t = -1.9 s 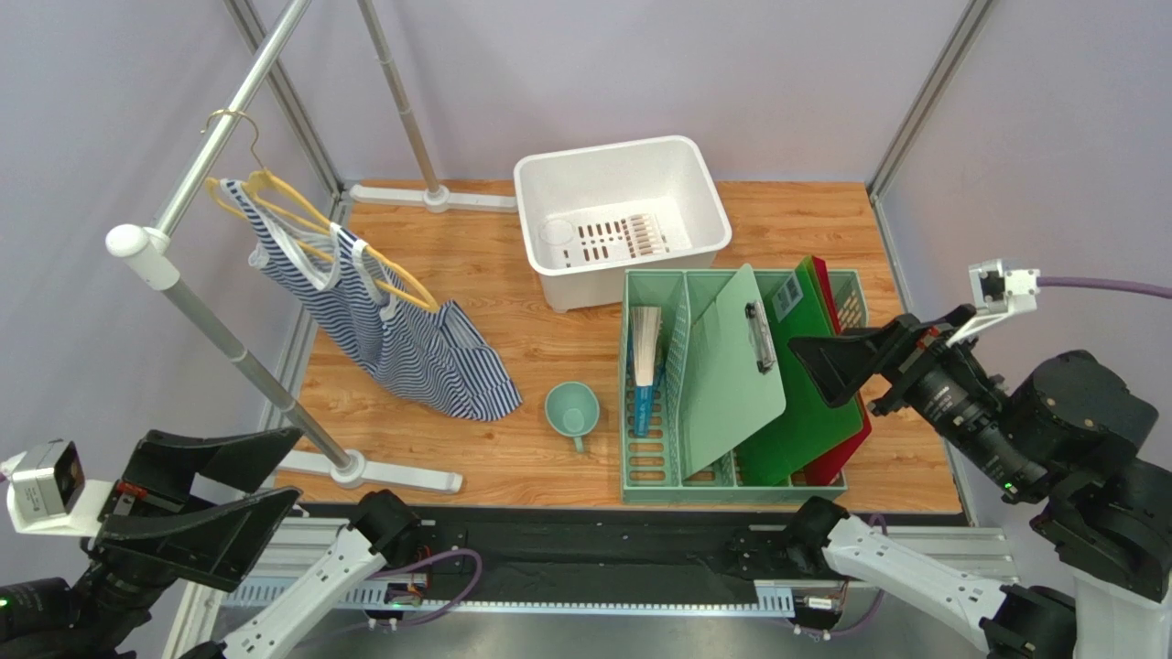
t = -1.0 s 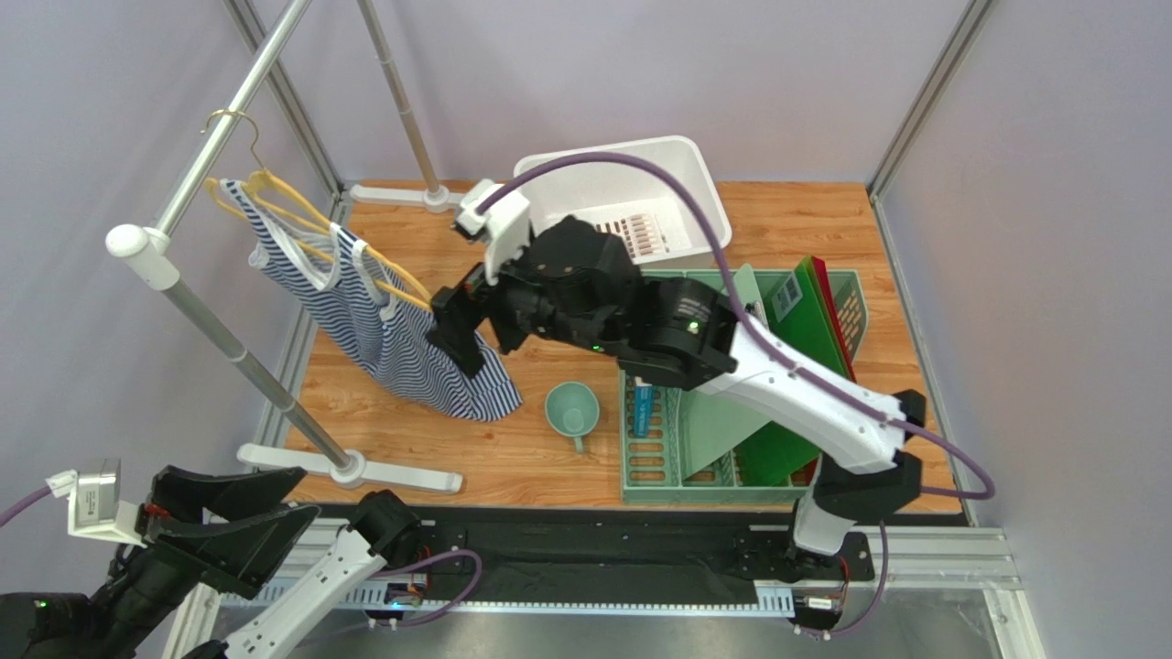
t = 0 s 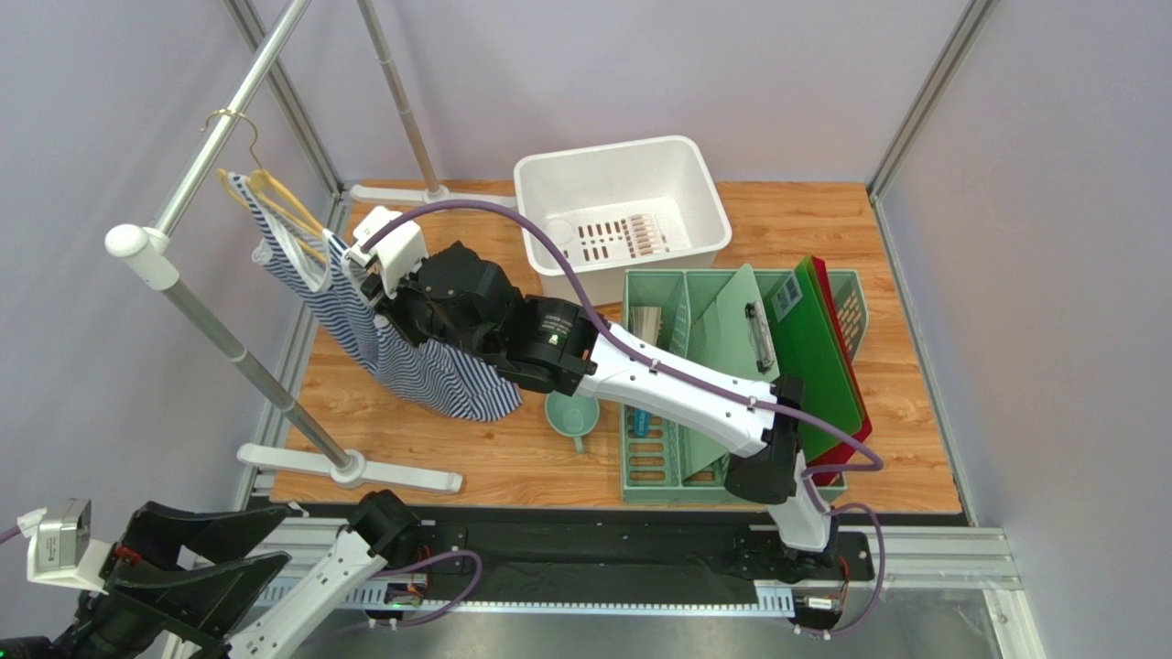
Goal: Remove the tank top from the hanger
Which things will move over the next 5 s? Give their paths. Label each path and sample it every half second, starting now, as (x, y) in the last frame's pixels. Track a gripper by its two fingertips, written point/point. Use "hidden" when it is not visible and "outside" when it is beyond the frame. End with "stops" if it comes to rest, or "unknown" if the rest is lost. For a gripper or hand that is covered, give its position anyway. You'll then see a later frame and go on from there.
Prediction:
blue and white striped tank top: (390, 326) (384, 320) (377, 306) (407, 332) (414, 364) (408, 383) (409, 393) (419, 400) (430, 404) stops
yellow clothes hanger: (299, 227) (291, 219) (309, 189) (359, 231) (369, 293) (367, 317) (362, 331) (375, 344) (393, 360) (404, 376) (406, 383)
robot's left gripper: (285, 506)/(284, 548) (283, 513)/(277, 557) (312, 507)/(298, 554) (411, 417)/(399, 448) (360, 339)/(348, 342) (367, 304)/(364, 291) (378, 299)/(378, 285) (393, 299)/(393, 291) (416, 320)/(416, 315) (428, 345)/(428, 343) (429, 351)/(428, 349)
robot's right gripper: (374, 298)/(382, 290) (372, 278)/(372, 278) (393, 246)/(393, 246) (462, 303)/(462, 303) (479, 358)/(479, 358) (474, 382)/(474, 382) (473, 397)/(473, 397) (485, 427)/(502, 405) (570, 434)/(590, 380) (519, 432)/(525, 371) (505, 475)/(483, 418)

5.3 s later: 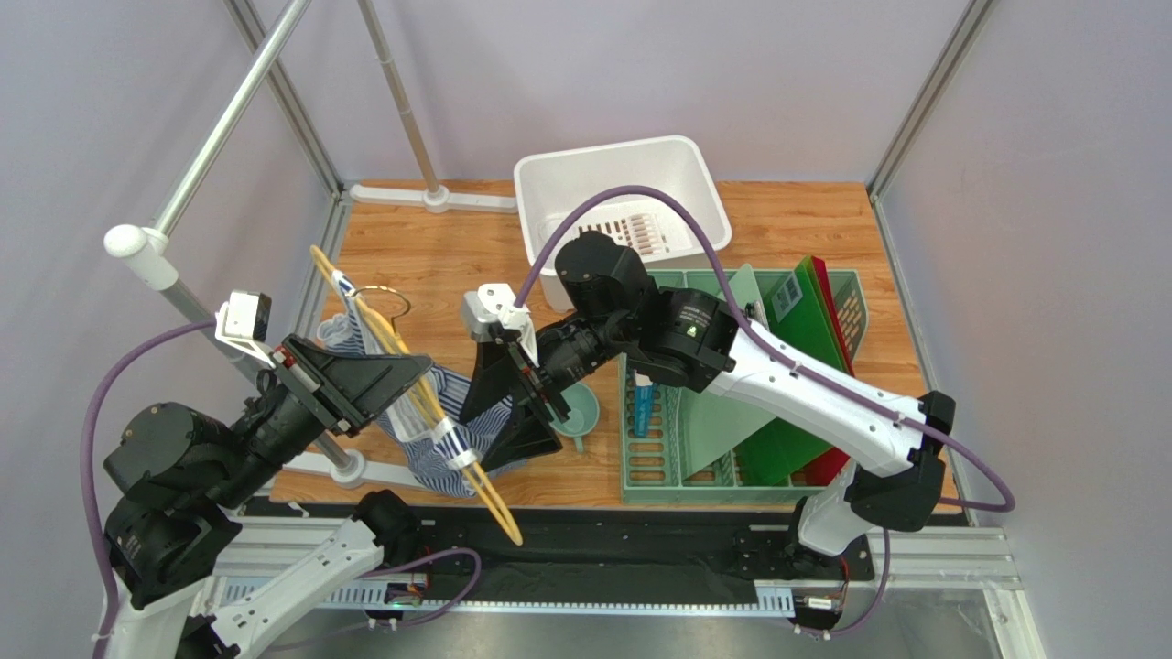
blue and white striped tank top: (432, 408) (436, 410) (431, 409) (419, 403) (421, 403) (418, 404) (428, 406) (440, 413) (447, 419) stops
yellow clothes hanger: (408, 386) (396, 375) (362, 346) (334, 328) (335, 318) (340, 319) (371, 342) (404, 363) (419, 373) (427, 382) (434, 393)
robot's left gripper: (432, 354)/(431, 352) (424, 342)/(424, 339) (388, 313)/(390, 308) (353, 284)/(354, 277) (362, 268)/(363, 261) (355, 270)/(356, 263) (386, 301)/(385, 298) (450, 339)/(451, 338) (447, 343)/(449, 343) (458, 355)/(459, 355) (461, 368)/(459, 369)
robot's right gripper: (484, 467)/(465, 424) (468, 443)/(468, 443) (481, 398)/(481, 398) (526, 385)/(526, 385) (531, 409)/(531, 409) (515, 444)/(515, 444) (493, 385)/(493, 385) (463, 370)/(478, 353) (503, 387)/(526, 355) (480, 369)/(493, 328) (424, 359)/(426, 323)

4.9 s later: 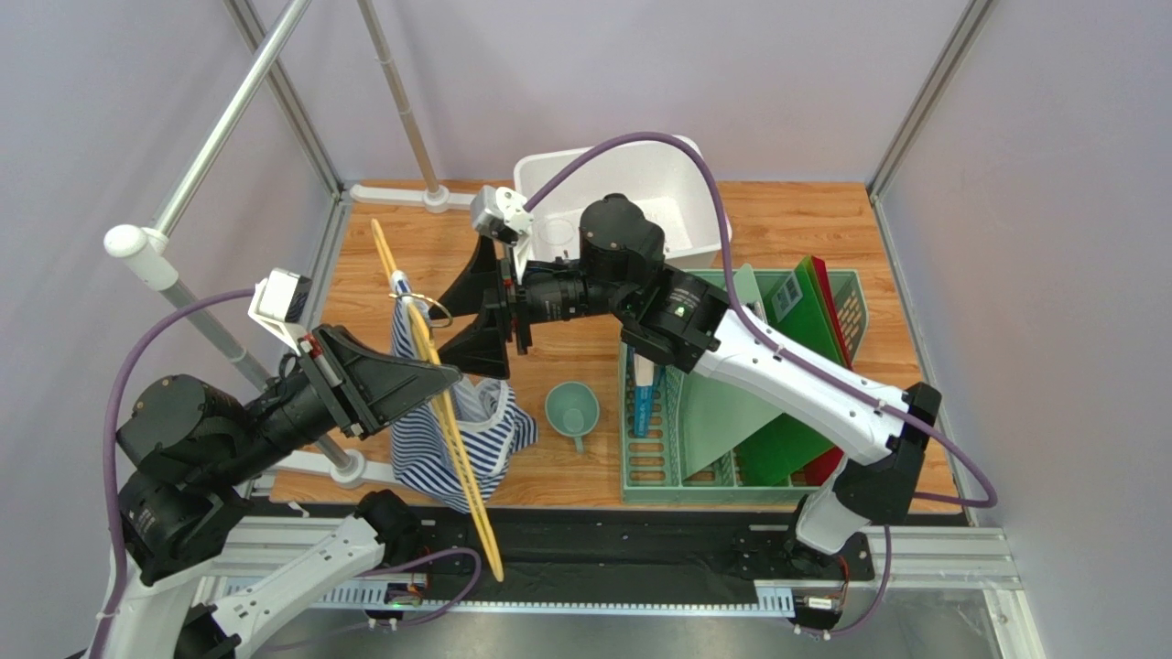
blue and white striped tank top: (451, 425) (452, 426) (454, 430) (454, 430) (454, 430) (453, 429) (450, 424) (429, 379) (440, 369) (457, 392) (460, 403)
yellow clothes hanger: (434, 392) (434, 395) (441, 408) (435, 410) (431, 409) (431, 413) (425, 429) (406, 472) (345, 484) (274, 482) (316, 454)
robot's left gripper: (462, 366)/(461, 367) (462, 371)/(461, 372) (454, 381)/(451, 381) (448, 387)/(444, 387) (442, 387)/(436, 388) (443, 388)/(437, 390) (438, 415)/(431, 418) (415, 472)/(407, 479) (332, 509)/(322, 522) (294, 488)/(289, 497) (345, 455)/(344, 462)
robot's right gripper: (429, 362)/(432, 319) (414, 350)/(415, 329) (422, 355)/(429, 318) (423, 361)/(432, 318) (433, 354)/(441, 322) (415, 363)/(420, 339) (405, 319)/(405, 319) (375, 237)/(375, 237) (399, 220)/(399, 220) (428, 320)/(428, 319) (440, 387)/(473, 361)

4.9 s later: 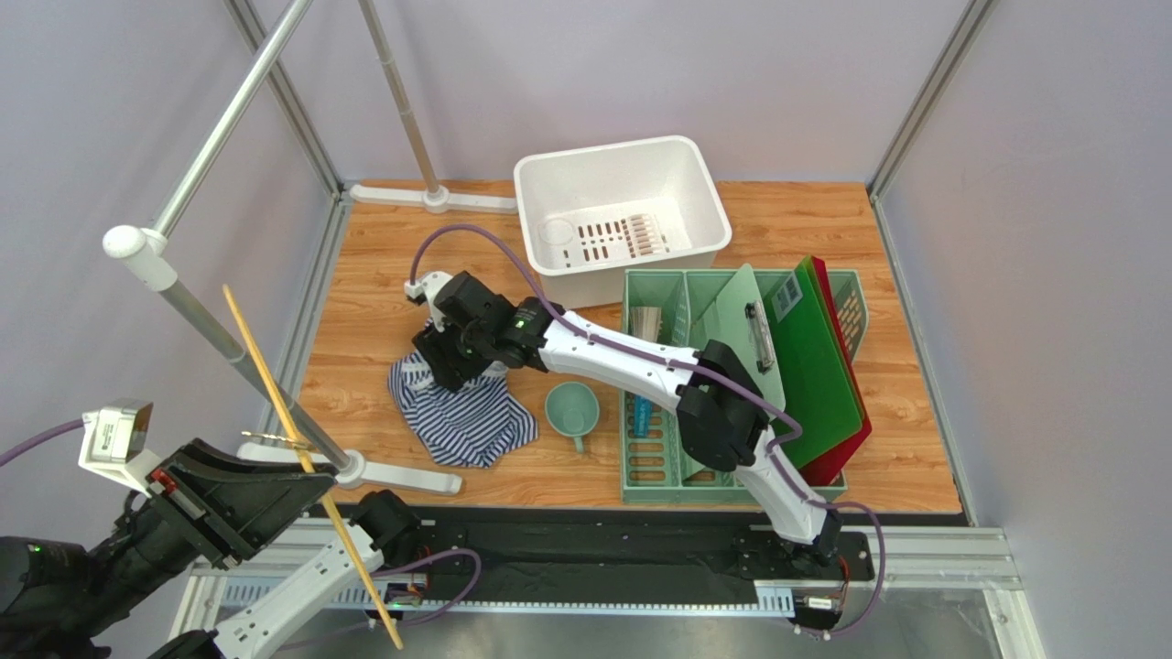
blue and white striped tank top: (460, 403) (461, 403) (466, 402) (465, 394) (465, 378) (488, 347) (504, 247) (558, 152) (603, 218) stops
yellow clothes hanger: (308, 461) (345, 414) (370, 369) (390, 363) (391, 356) (376, 359) (380, 362) (388, 364) (385, 361) (385, 361) (399, 362)
robot's left gripper: (335, 463)/(333, 470) (373, 408)/(374, 412) (408, 337)/(411, 336) (407, 323)/(408, 317) (416, 316)/(417, 309) (387, 323)/(387, 318) (397, 327)/(397, 321) (411, 326)/(412, 320) stops
robot's right gripper: (441, 378)/(465, 359) (453, 409)/(489, 376) (445, 405)/(477, 367) (443, 438)/(473, 397) (453, 419)/(475, 393) (489, 375)/(489, 375) (507, 247)/(507, 247) (576, 141)/(576, 141) (580, 140)/(631, 131) (553, 162)/(609, 155) (543, 290)/(587, 263)

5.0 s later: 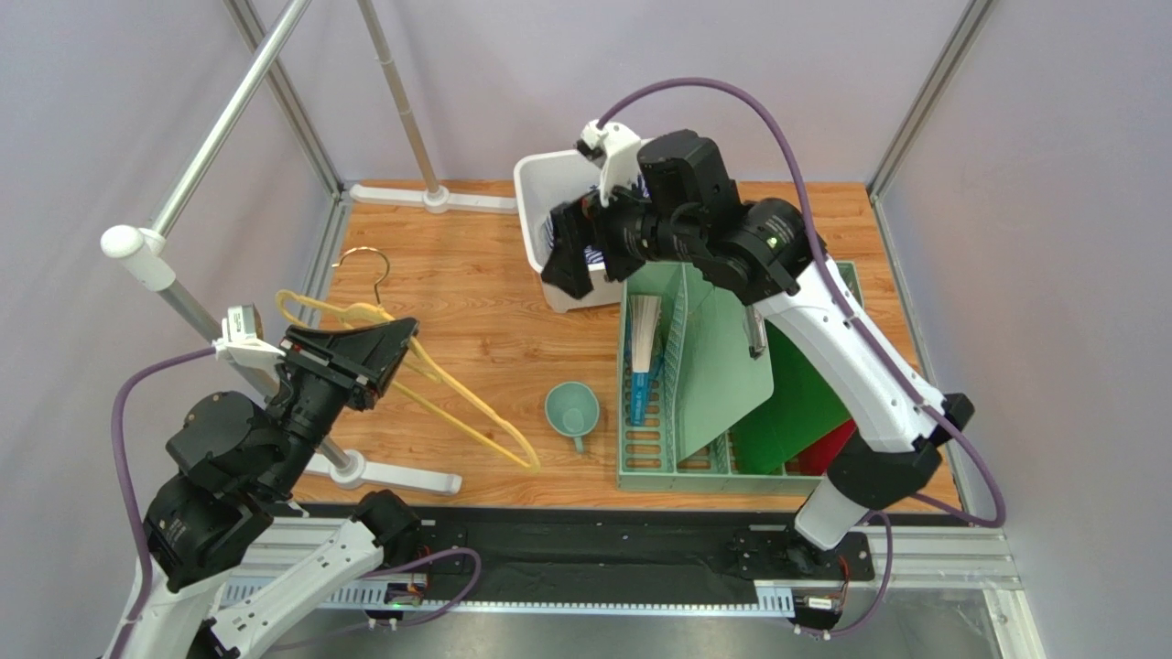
yellow clothes hanger: (399, 362) (405, 361) (414, 350) (441, 361) (508, 410) (544, 451) (554, 464) (559, 469) (559, 472) (560, 483) (559, 492)
robot's left gripper: (415, 322)/(415, 315) (413, 317)/(411, 308) (424, 305)/(423, 295) (429, 328)/(426, 309) (436, 347)/(445, 346) (468, 334)/(486, 365) (507, 358)/(526, 381) (503, 363)/(520, 386) (499, 351)/(518, 370) (489, 358)/(511, 381) (516, 394)/(517, 395)
robot's right gripper: (542, 275)/(588, 251) (537, 404)/(562, 366) (526, 411)/(539, 397) (553, 378)/(553, 378) (631, 421)/(631, 421) (677, 479)/(677, 479) (689, 491)/(689, 491) (689, 491)/(689, 491) (690, 492)/(690, 492) (698, 501)/(698, 501) (700, 504)/(700, 504)

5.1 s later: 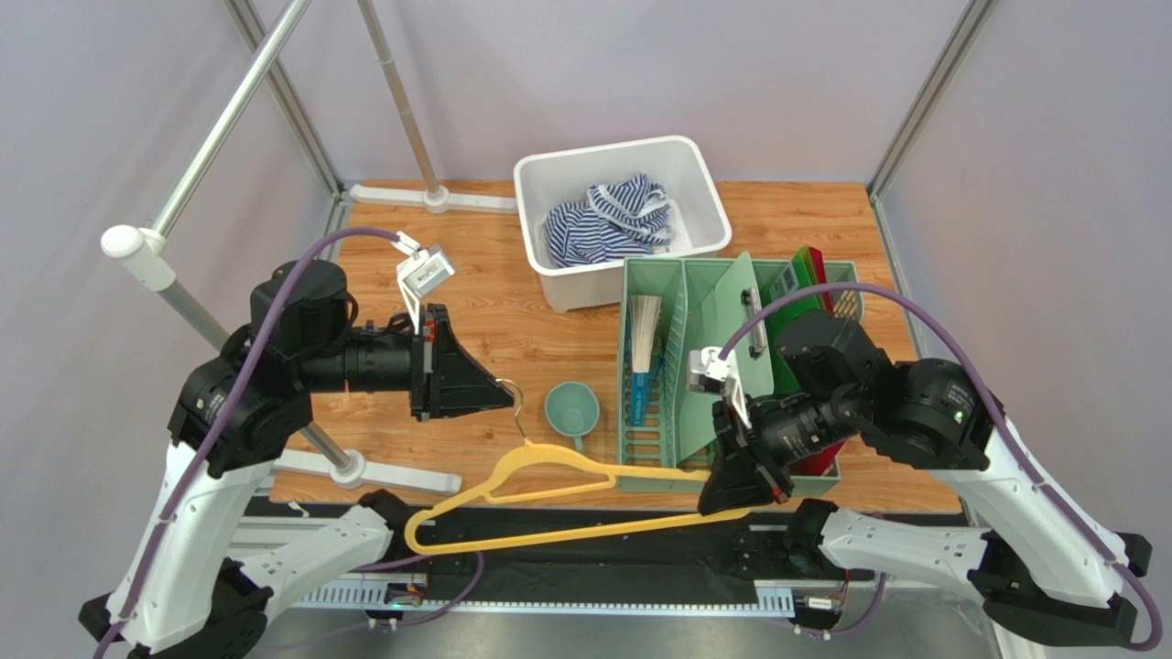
yellow clothes hanger: (559, 494) (551, 516) (557, 523) (589, 395) (456, 231) (346, 177) (310, 200) (297, 210) (293, 220) (300, 218) (289, 225)
robot's left gripper: (516, 396)/(516, 396) (514, 408)/(514, 408) (511, 369)/(514, 411) (420, 352)/(441, 405) (403, 421)/(413, 464) (393, 441)/(402, 475) (385, 451)/(395, 485) (384, 455)/(394, 486) (381, 459)/(391, 490) (415, 446)/(428, 473) (457, 438)/(474, 453)
robot's right gripper: (701, 506)/(701, 506) (707, 524)/(707, 524) (712, 526)/(712, 526) (696, 449)/(696, 449) (548, 286)/(548, 286) (453, 247)/(453, 247) (417, 269)/(417, 269) (405, 277)/(405, 277) (394, 289)/(401, 282) (436, 316)/(475, 283) (525, 428)/(565, 380)

